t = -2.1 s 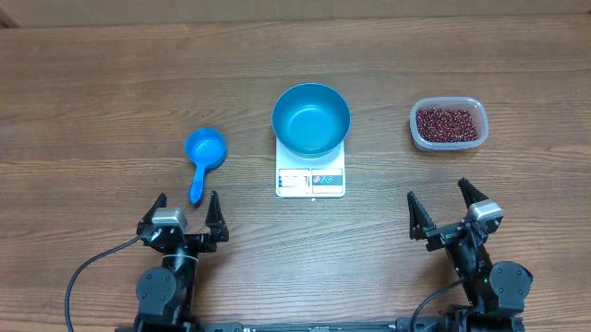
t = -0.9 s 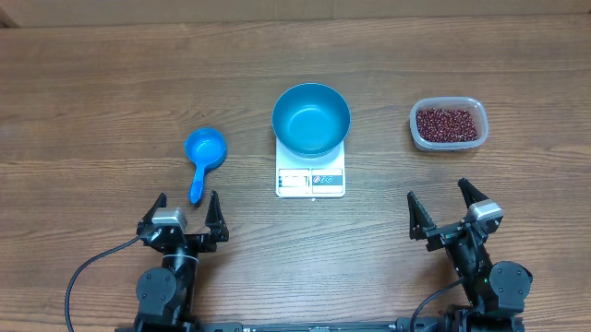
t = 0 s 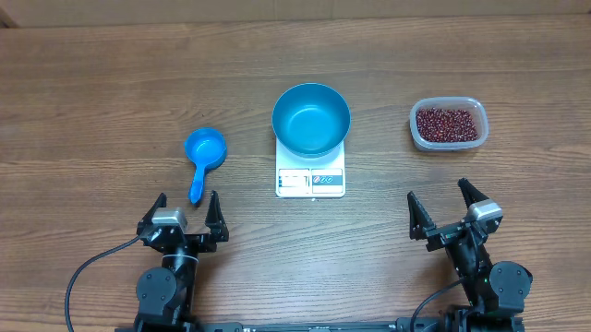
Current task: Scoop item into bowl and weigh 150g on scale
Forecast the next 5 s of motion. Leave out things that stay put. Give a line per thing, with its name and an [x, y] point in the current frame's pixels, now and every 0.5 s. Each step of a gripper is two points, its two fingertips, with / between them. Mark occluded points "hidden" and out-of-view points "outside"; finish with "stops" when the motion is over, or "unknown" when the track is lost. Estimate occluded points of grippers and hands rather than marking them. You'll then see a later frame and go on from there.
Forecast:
robot's left gripper: [167, 195]/[214, 193] [167, 195]/[214, 193] [167, 195]/[214, 193] [166, 196]/[214, 195] [153, 209]/[208, 204] [170, 166]/[223, 157] [179, 169]/[227, 167] [177, 172]/[221, 170] [182, 173]/[213, 171] [187, 184]/[222, 182] [205, 177]/[221, 176]

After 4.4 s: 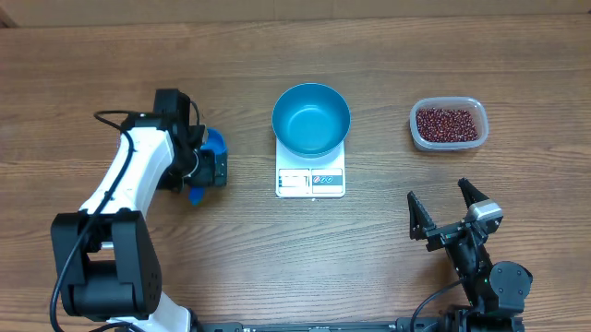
blue measuring scoop: [203, 158] [205, 158] [207, 159] [206, 159] [204, 150] [203, 127] [201, 103] [210, 60] [220, 36] [240, 60] [259, 67]
robot's left gripper: [182, 185]/[224, 182] [202, 174]/[220, 174] [202, 177]/[222, 174] [203, 180]/[221, 174] [206, 174]/[219, 171] [208, 171]/[217, 169] [203, 137]/[209, 135] [221, 75]/[225, 70] [232, 53]/[234, 47] [252, 86]/[254, 80] [269, 86]/[271, 80]

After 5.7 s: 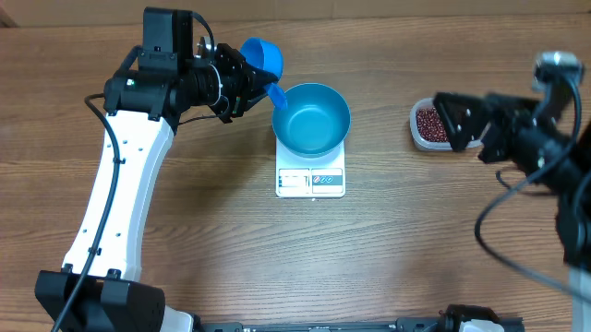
blue measuring scoop: [263, 65] [282, 67] [304, 73] [310, 76] [311, 76] [312, 77] [319, 78] [365, 87] [456, 90] [470, 106] [473, 110]
robot's left gripper: [271, 85]/[273, 79] [293, 87]/[295, 81] [314, 93]/[316, 87] [319, 95]/[321, 89] [320, 94]/[322, 88] [321, 95]/[323, 89] [316, 106]/[329, 76] [291, 94]/[320, 67] [278, 86]/[320, 75] [269, 94]/[314, 93] [267, 96]/[311, 101]
robot's right gripper: [434, 95]/[476, 93] [386, 93]/[409, 98] [330, 103]/[359, 106] [312, 104]/[334, 106] [321, 98]/[333, 101] [323, 100]/[328, 101] [327, 100]/[327, 100] [380, 101]/[380, 101] [467, 102]/[467, 102] [477, 108]/[477, 108] [480, 112]/[480, 112]

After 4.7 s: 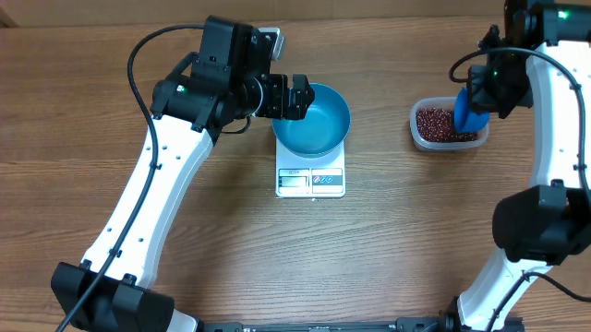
robot's left gripper: [268, 93]/[313, 96] [265, 96]/[309, 102] [263, 97]/[308, 103] [263, 97]/[308, 103] [263, 95]/[308, 100] [258, 93]/[304, 99] [259, 97]/[302, 101] [260, 98]/[300, 103] [267, 109]/[289, 112] [309, 164]/[309, 164] [314, 167]/[314, 167]
robot's right gripper: [478, 110]/[478, 110] [479, 111]/[479, 111] [474, 120]/[474, 120] [465, 118]/[487, 115] [490, 90]/[519, 92] [472, 122]/[494, 123] [460, 120]/[477, 119] [465, 122]/[473, 121] stops

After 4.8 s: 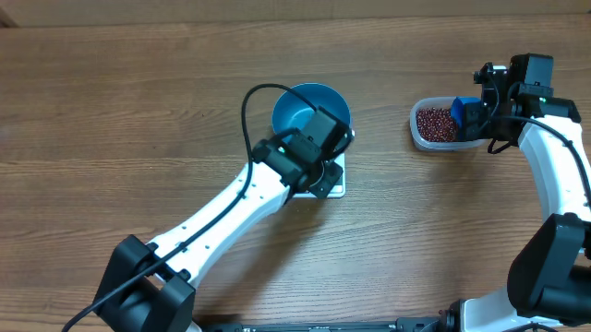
robot's left gripper: [320, 170]/[320, 170] [316, 163]/[316, 163] [316, 173]/[316, 173] [317, 175]/[317, 175] [317, 175]/[318, 175] [315, 178]/[315, 178] [316, 181]/[317, 181] [315, 179]/[315, 179] [317, 177]/[317, 177] [317, 181]/[317, 181] [340, 139]/[340, 140]

